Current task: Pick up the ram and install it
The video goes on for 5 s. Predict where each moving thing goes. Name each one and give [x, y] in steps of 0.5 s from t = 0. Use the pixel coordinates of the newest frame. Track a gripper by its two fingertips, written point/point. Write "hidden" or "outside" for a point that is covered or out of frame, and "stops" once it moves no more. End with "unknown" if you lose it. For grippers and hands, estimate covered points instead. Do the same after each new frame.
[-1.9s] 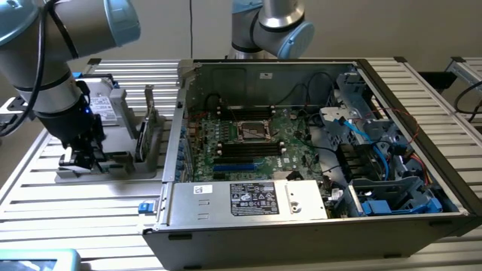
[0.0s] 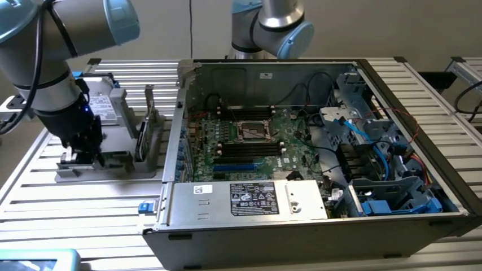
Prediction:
green RAM stick: [92, 166] [86, 159] [80, 153] [74, 146] [71, 141] [71, 135] [73, 129] [81, 122] [88, 114] [96, 106] [104, 98]
gripper: [98, 165]/[98, 167] [94, 159]/[93, 160] [89, 152]/[89, 153] [84, 145]/[84, 146] [81, 139]/[80, 141] [82, 134]/[81, 136] [86, 128]/[85, 130] [92, 120]/[91, 122] [100, 112]/[99, 114] [107, 104]/[106, 105] [118, 96]/[117, 98]

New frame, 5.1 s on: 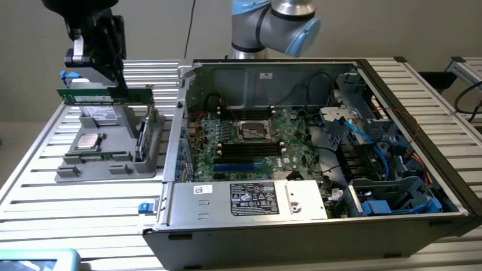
green RAM stick: [105, 96] [121, 95] [136, 94] [151, 93] [167, 93] [183, 92] [199, 92] [215, 92] [230, 92] [241, 90] [249, 86]
gripper: [121, 95]/[120, 97] [136, 93]/[135, 94] [152, 92]/[151, 94] [167, 92]/[167, 93] [183, 92]/[182, 93] [198, 91]/[198, 93] [213, 91]/[213, 92] [229, 91]/[229, 92] [244, 91]/[244, 92] [257, 89]/[258, 91] [261, 84]/[261, 85]

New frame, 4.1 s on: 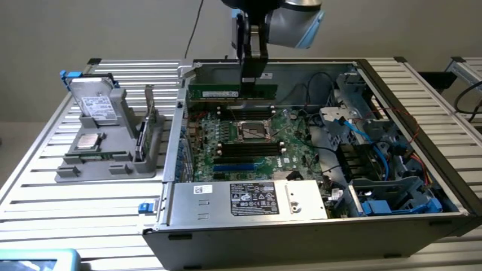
green RAM stick: [233, 92] [242, 89] [249, 85] [251, 82] [252, 79] stops
gripper: [246, 91]/[247, 92] [259, 88]/[259, 90] [261, 83]/[261, 84] [262, 80]/[262, 81] stops

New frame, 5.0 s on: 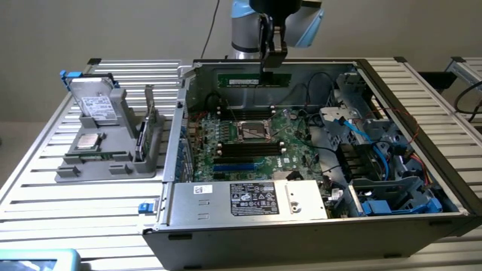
green RAM stick: [255, 80] [254, 83] [254, 86] [253, 90] [253, 93] [252, 97] [253, 100] [253, 103] [253, 106] [253, 109] [253, 110]
gripper: [265, 79]/[265, 80] [265, 81]/[265, 82] [264, 84]/[264, 85] [264, 88]/[264, 89] [263, 92]/[263, 93] [263, 96]/[263, 97] [263, 99]/[263, 100] [263, 101]/[264, 102] [263, 104]/[263, 105] [263, 107]/[263, 109] [263, 110]/[263, 111]

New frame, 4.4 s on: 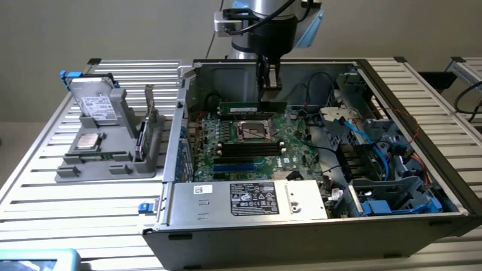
green RAM stick: [253, 108] [253, 110] [253, 112] [253, 113] [253, 116] [253, 118] [253, 121] [254, 124] [254, 126] [253, 129] [253, 131]
gripper: [263, 107]/[263, 108] [263, 110]/[263, 111] [263, 111]/[264, 112] [263, 112]/[264, 113] [263, 115]/[263, 116] [263, 118]/[264, 119] [263, 119]/[264, 121] [263, 122]/[263, 124] [263, 126]/[263, 127] [262, 128]/[263, 129] [263, 130]/[263, 131]

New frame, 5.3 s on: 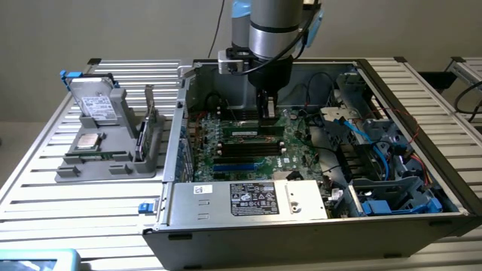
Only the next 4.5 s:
green RAM stick: [253, 132] [253, 133] [253, 135] [253, 136] [253, 138] [252, 139] [252, 141] stops
gripper: [262, 131]/[263, 132] [262, 132]/[263, 133] [262, 134]/[262, 135] [262, 136]/[262, 137] [262, 138]/[262, 139] [262, 139]/[262, 140] stops

